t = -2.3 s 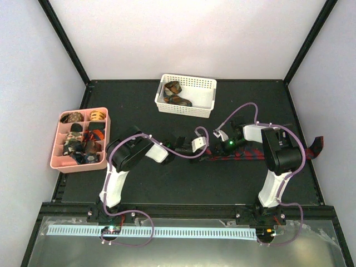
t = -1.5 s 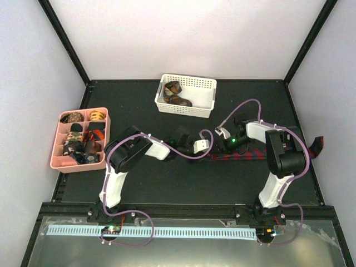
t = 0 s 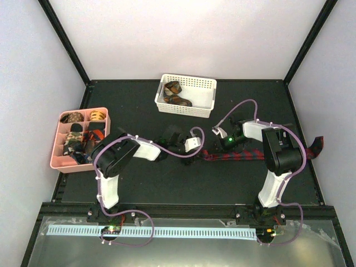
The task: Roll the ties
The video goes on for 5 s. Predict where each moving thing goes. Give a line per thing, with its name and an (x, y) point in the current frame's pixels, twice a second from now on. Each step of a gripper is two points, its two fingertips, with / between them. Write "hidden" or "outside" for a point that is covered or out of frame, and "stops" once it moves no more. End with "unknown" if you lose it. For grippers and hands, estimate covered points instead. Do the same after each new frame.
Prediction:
left gripper: (203, 150)/(201, 160) (212, 152)/(211, 160) (210, 155)/(209, 161) (200, 156)/(199, 165) (194, 156)/(192, 167) (197, 155)/(196, 166) (203, 155)/(202, 164) (206, 156)/(205, 162) (208, 155)/(207, 161) (204, 155)/(203, 163) (204, 155)/(203, 164)
right gripper: (212, 150)/(214, 154) (215, 151)/(216, 155) (213, 153)/(215, 157) (209, 153)/(211, 157) (206, 154)/(208, 158) (208, 154)/(210, 158) (209, 154)/(211, 158) (212, 151)/(215, 158) (210, 151)/(213, 158) (211, 153)/(213, 158) (211, 154)/(213, 158)

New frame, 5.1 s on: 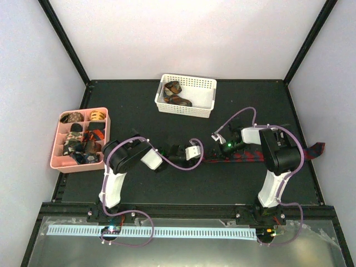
left gripper: (204, 155)/(203, 164) (206, 155)/(205, 162) (209, 155)/(207, 161) (204, 153)/(202, 163) (202, 153)/(200, 164) (210, 152)/(209, 160) (211, 153)/(209, 160) (202, 153)/(200, 162) (204, 153)/(203, 161) (207, 153)/(206, 159) (207, 153)/(206, 160)

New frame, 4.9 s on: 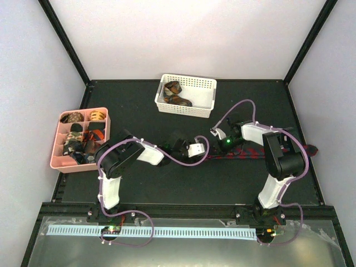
red and navy striped tie: (260, 153) (260, 153) (257, 153) (254, 152) stops
left gripper: (207, 153)/(206, 159) (204, 152)/(202, 165) (204, 153)/(202, 163) (204, 153)/(203, 161) (205, 153)/(204, 160) (206, 152)/(205, 160) (207, 152)/(206, 160) (209, 152)/(208, 160) (211, 152)/(209, 159) (208, 151)/(207, 159) (199, 145)/(198, 157)

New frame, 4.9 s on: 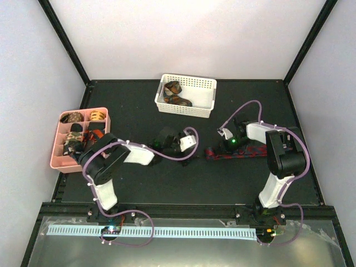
red and navy striped tie: (252, 151) (247, 150) (248, 150) (248, 150) (249, 150) (249, 150) (249, 150) (246, 149) stops
left gripper: (200, 146)/(199, 157) (192, 141)/(190, 153) (202, 150)/(200, 162) (206, 150)/(204, 160) (208, 150)/(207, 158) (209, 150)/(208, 157) (209, 150)/(208, 157) (200, 149)/(198, 160) (198, 150)/(197, 162) (203, 151)/(202, 160) (207, 150)/(206, 158)
right gripper: (217, 150)/(219, 154) (210, 150)/(212, 154) (210, 150)/(211, 154) (210, 149)/(212, 154) (212, 148)/(213, 153) (211, 147)/(213, 153) (211, 146)/(213, 153) (209, 148)/(211, 153) (206, 149)/(208, 153) (208, 147)/(210, 153) (210, 145)/(212, 153)

